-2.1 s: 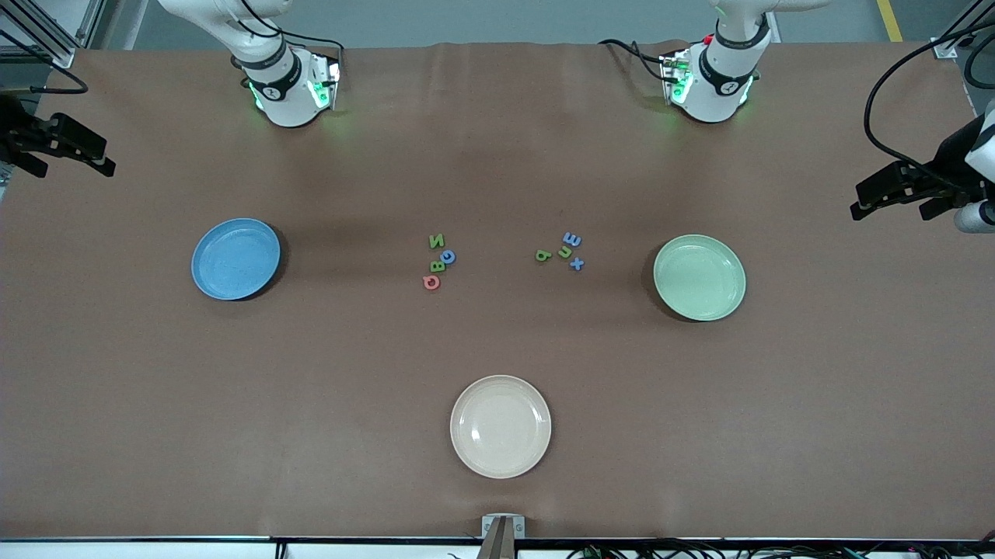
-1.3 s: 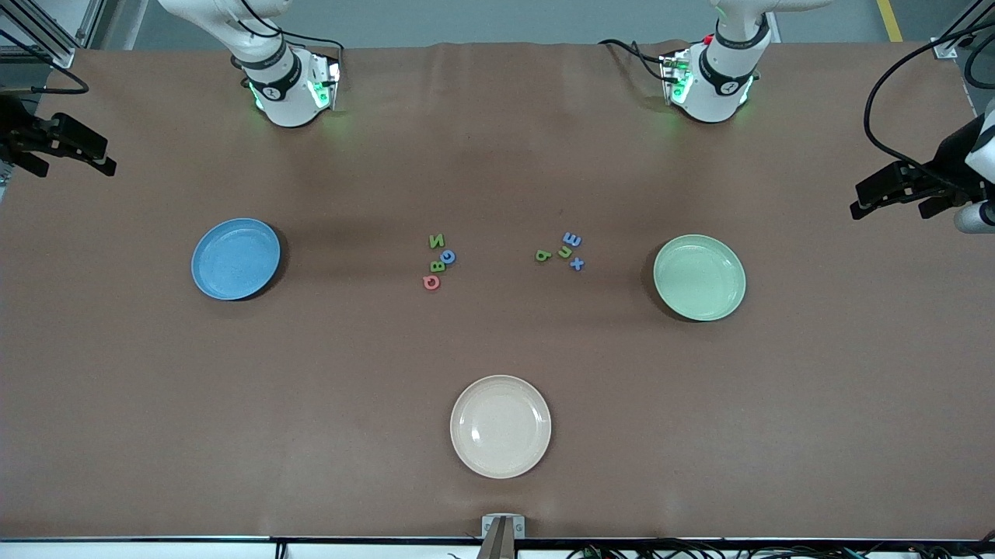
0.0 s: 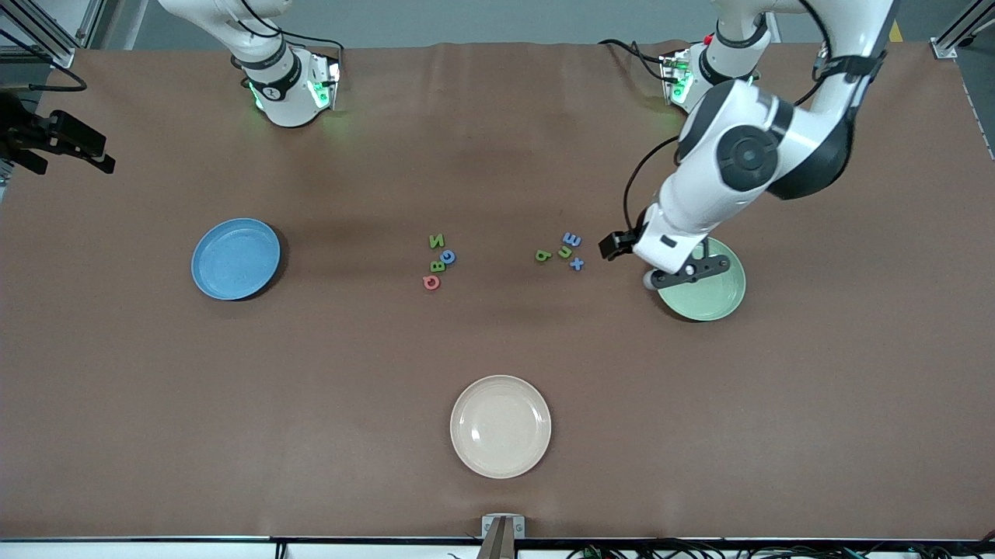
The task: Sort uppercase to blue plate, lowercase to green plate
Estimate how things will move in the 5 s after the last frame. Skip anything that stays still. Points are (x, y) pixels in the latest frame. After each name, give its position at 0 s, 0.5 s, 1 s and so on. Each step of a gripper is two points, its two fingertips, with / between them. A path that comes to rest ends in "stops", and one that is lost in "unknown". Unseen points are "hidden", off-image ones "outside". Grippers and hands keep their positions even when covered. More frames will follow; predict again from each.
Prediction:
robot's left gripper: (608, 257)/(653, 246) (572, 278)/(612, 264) (560, 286)/(597, 271) (557, 274)/(591, 259) (561, 271)/(590, 256) (564, 270)/(583, 259) (567, 270)/(578, 263) (572, 279)/(582, 273) (612, 280)/(622, 275) (665, 279)/(676, 275) (694, 270)/(705, 267)
robot's right gripper: (50, 169)/(112, 168) (80, 210)/(138, 209) (135, 250)/(188, 248) (246, 255)/(293, 254) (346, 243)/(389, 242) (386, 243)/(425, 238) (407, 250)/(444, 244) (412, 251)/(447, 245) (419, 245)/(453, 239) (428, 245)/(447, 242) (423, 248)/(437, 246)

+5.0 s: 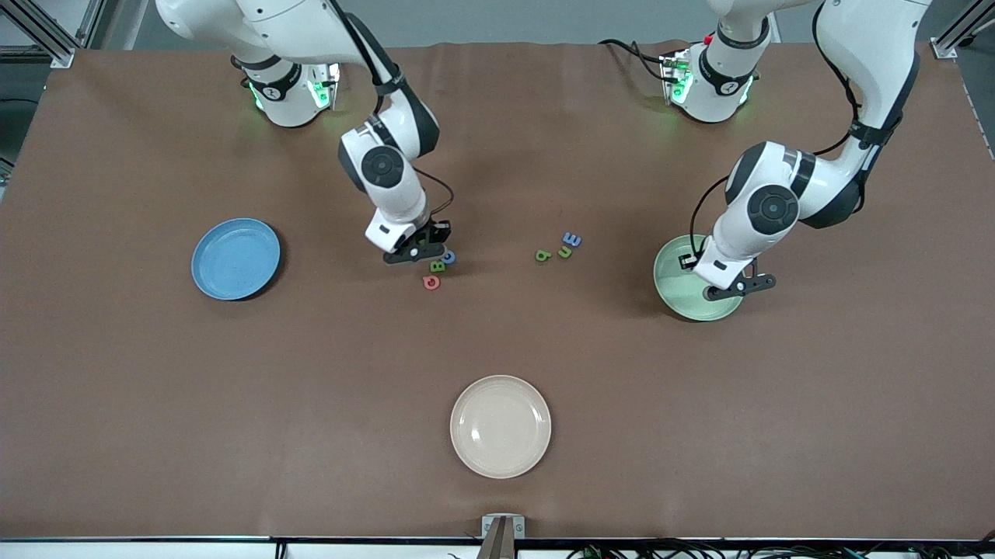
robot's left gripper: (695, 269)/(706, 267) (691, 263)/(702, 260) (683, 264)/(706, 259) (646, 267)/(687, 264) (583, 260)/(624, 261) (544, 254)/(585, 257) (533, 261)/(570, 267) (523, 251)/(557, 258) stops
robot's right gripper: (421, 250)/(434, 247) (333, 262)/(347, 258) (245, 259)/(259, 253) (222, 255)/(235, 250) (232, 257)/(245, 252) (226, 259)/(247, 252) (198, 260)/(236, 247) (159, 244)/(202, 241) (126, 248)/(172, 249) (186, 244)/(226, 262) (298, 225)/(326, 255)

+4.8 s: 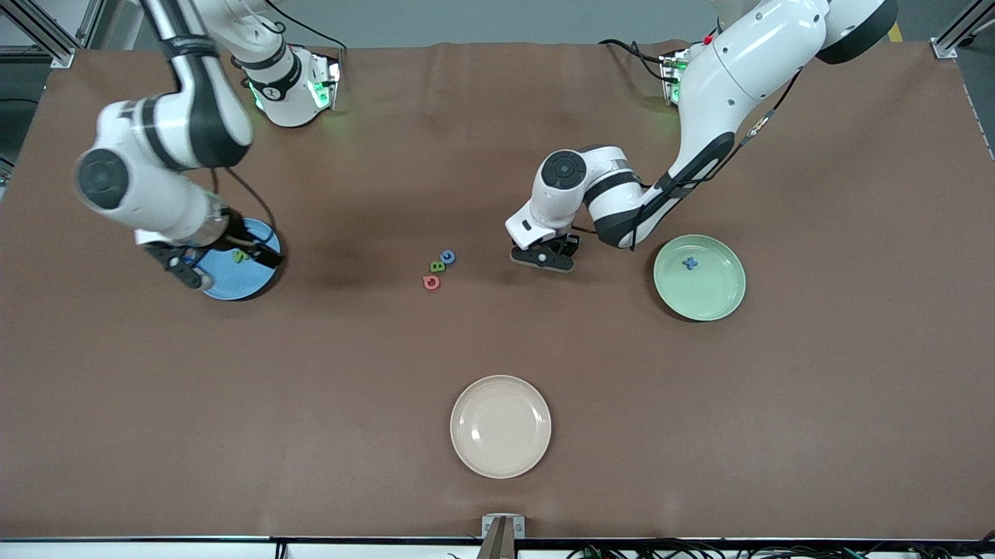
robot's left gripper: (526, 251)/(554, 257) (532, 254)/(548, 258) (539, 257)/(553, 260) (574, 275)/(590, 277) (648, 288)/(665, 289) (701, 288)/(718, 289) (702, 289)/(719, 291) (699, 289)/(724, 291) (665, 285)/(707, 286) (603, 276)/(642, 265) (558, 266)/(594, 251)
robot's right gripper: (249, 233)/(281, 259) (339, 217)/(362, 250) (397, 222)/(414, 254) (423, 240)/(439, 272) (434, 246)/(451, 277) (445, 239)/(462, 267) (444, 243)/(459, 269) (445, 248)/(457, 267) stops

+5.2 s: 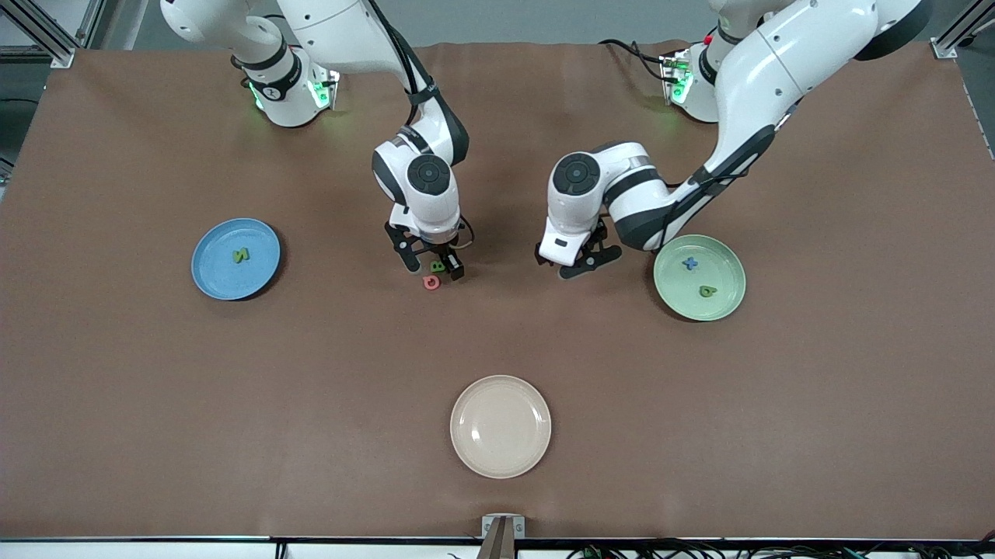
robot's left gripper: (551, 262)/(587, 247) (554, 258)/(582, 246) (555, 254)/(579, 245) (560, 251)/(576, 245) (566, 254)/(576, 249) (582, 262)/(593, 257) (640, 269)/(651, 264) (690, 272)/(702, 268) (706, 272)/(718, 269) stops
robot's right gripper: (440, 252)/(452, 271) (444, 250)/(455, 268) (446, 252)/(454, 265) (443, 253)/(452, 266) (411, 244)/(422, 257) (311, 241)/(324, 253) (234, 249)/(247, 260) (235, 247)/(251, 260) (231, 241)/(259, 264) (293, 244)/(319, 270) (368, 241)/(393, 268)

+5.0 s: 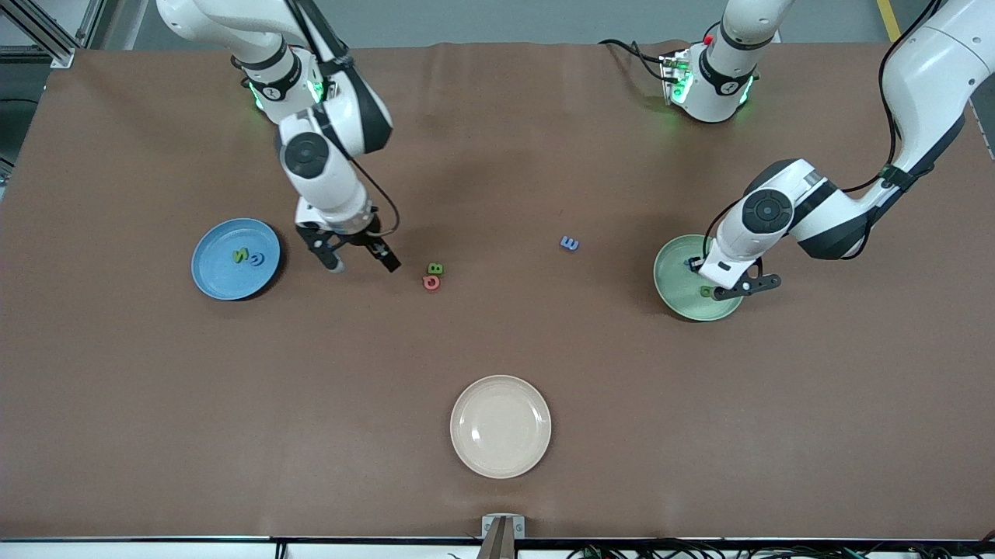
robot's left gripper: (707, 272)/(721, 268) (665, 265)/(705, 259) (583, 244)/(625, 244) (549, 235)/(586, 241) (555, 240)/(584, 248) (555, 239)/(580, 246) (558, 239)/(577, 245) (561, 242)/(577, 247) (592, 252)/(609, 257) (648, 258)/(665, 262) (674, 261)/(691, 266)
robot's right gripper: (373, 241)/(397, 268) (411, 262)/(435, 291) (415, 266)/(439, 294) (421, 273)/(443, 297) (427, 277)/(442, 294) (429, 279)/(439, 291) (381, 273)/(394, 284) (282, 251)/(296, 259) (229, 249)/(244, 255) (240, 238)/(254, 243) (238, 235)/(258, 242)

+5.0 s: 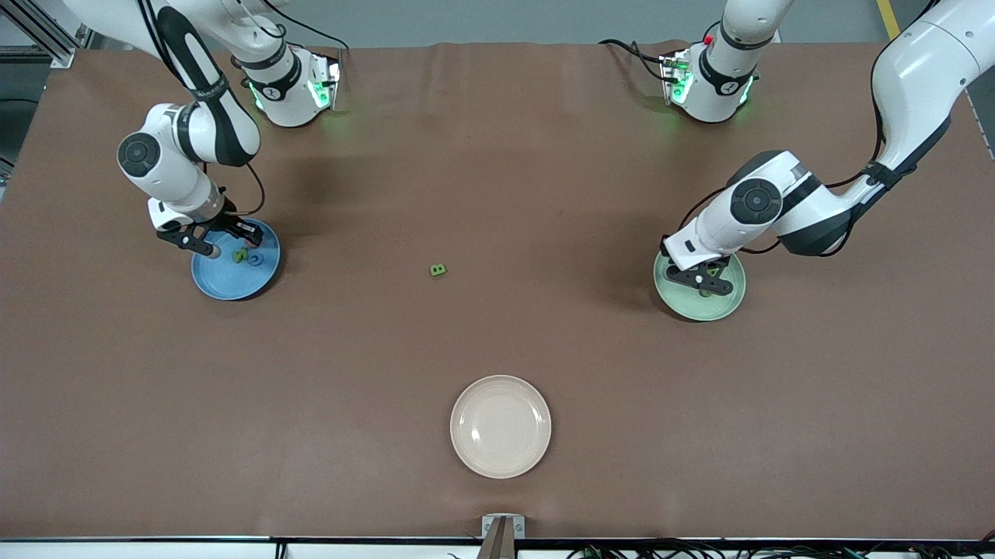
robot's left gripper: (673, 261)/(690, 265) (680, 269)/(697, 276) (676, 277)/(692, 284) (672, 278)/(710, 292) (677, 284)/(716, 297) (683, 281)/(722, 294) (759, 265)/(803, 274) (836, 264)/(892, 271) (890, 269)/(955, 270) (928, 265)/outside (921, 257)/(993, 255)
robot's right gripper: (239, 236)/(258, 242) (246, 233)/(278, 247) (332, 235)/(359, 258) (396, 253)/(412, 284) (429, 263)/(443, 295) (434, 256)/(448, 287) (437, 258)/(448, 282) (439, 262)/(444, 272) (404, 250)/(410, 259) (314, 232)/(321, 239) (248, 241)/(256, 247)

